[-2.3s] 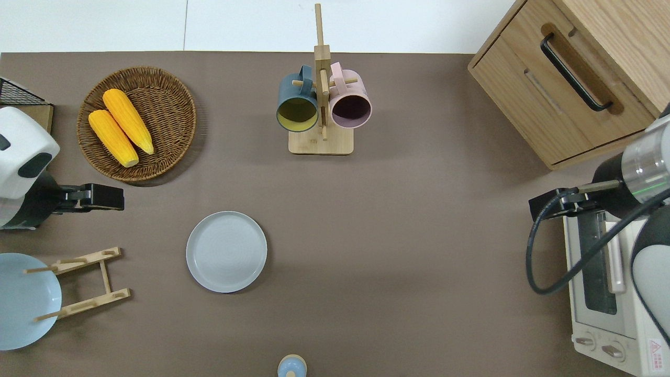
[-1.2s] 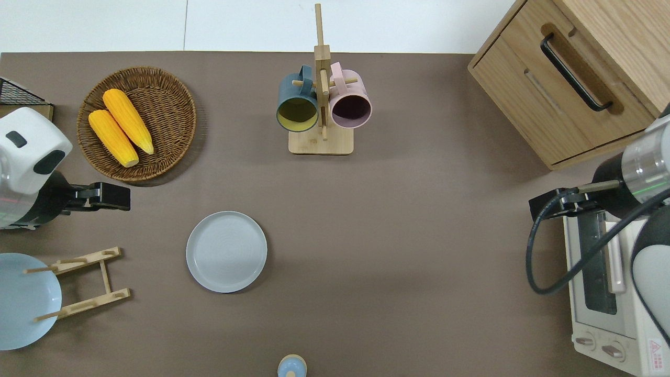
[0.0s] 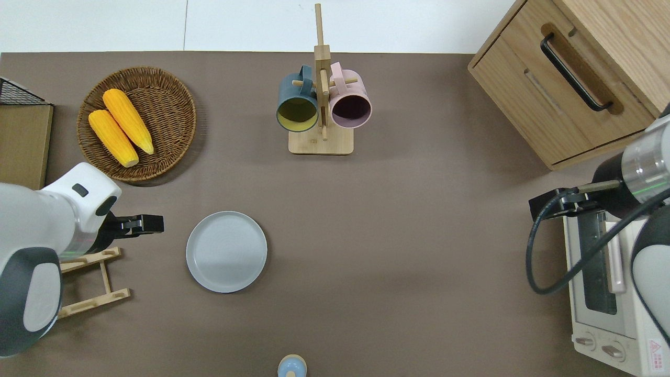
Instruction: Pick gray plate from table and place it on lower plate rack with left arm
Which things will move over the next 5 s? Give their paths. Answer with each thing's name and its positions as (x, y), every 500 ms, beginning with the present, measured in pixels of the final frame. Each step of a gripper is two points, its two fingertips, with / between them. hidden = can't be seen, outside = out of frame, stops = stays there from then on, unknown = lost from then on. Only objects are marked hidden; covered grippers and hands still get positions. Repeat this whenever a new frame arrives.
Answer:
gray plate: (226, 251) (226, 251) (226, 251) (226, 251) (226, 251) (227, 251) (228, 251) (228, 251) (228, 250) (221, 250) (192, 253)
robot's left gripper: (159, 229)/(113, 236) (181, 254)/(139, 263) (199, 259)/(161, 269) (206, 258)/(169, 268) (209, 258)/(174, 267) (200, 261)/(190, 264) (195, 261)/(193, 261) (195, 261)/(193, 261) (193, 260)/(192, 260) (183, 260)/(182, 260) (149, 263)/(147, 264)

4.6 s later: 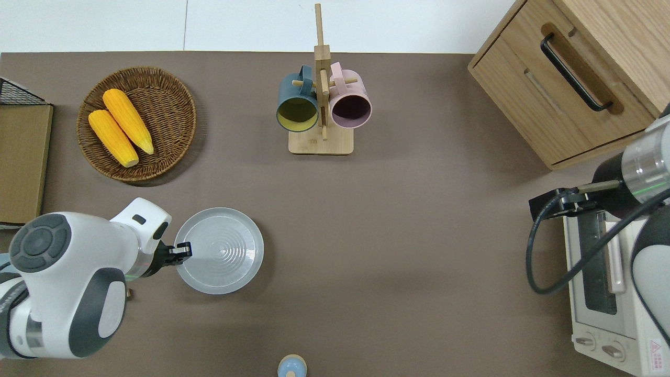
gray plate: (219, 250) (185, 254) (142, 266) (95, 278) (56, 283) (40, 284) (44, 286) hidden hidden hidden (74, 282)
robot's left gripper: (180, 260)/(178, 261) (139, 265)/(137, 265) (103, 275)/(101, 275) (41, 290)/(38, 290) outside outside outside (17, 297)/(14, 298) (30, 296)/(27, 297) (48, 290)/(13, 302) (62, 280)/(3, 298)

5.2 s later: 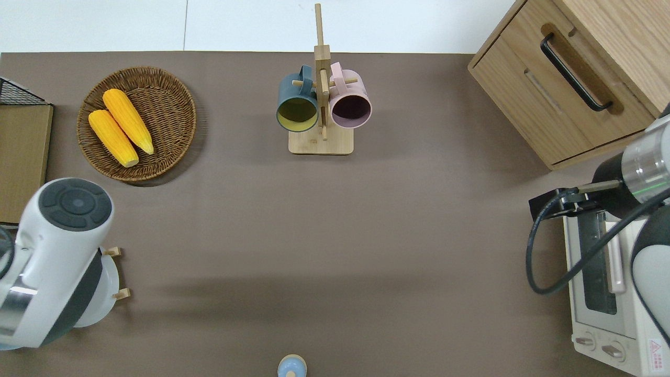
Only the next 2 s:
robot's left gripper: (70, 269)/(8, 288) (113, 250)/(54, 269) (134, 244)/(79, 256) (127, 233)/(70, 240) (124, 211)/(66, 218)

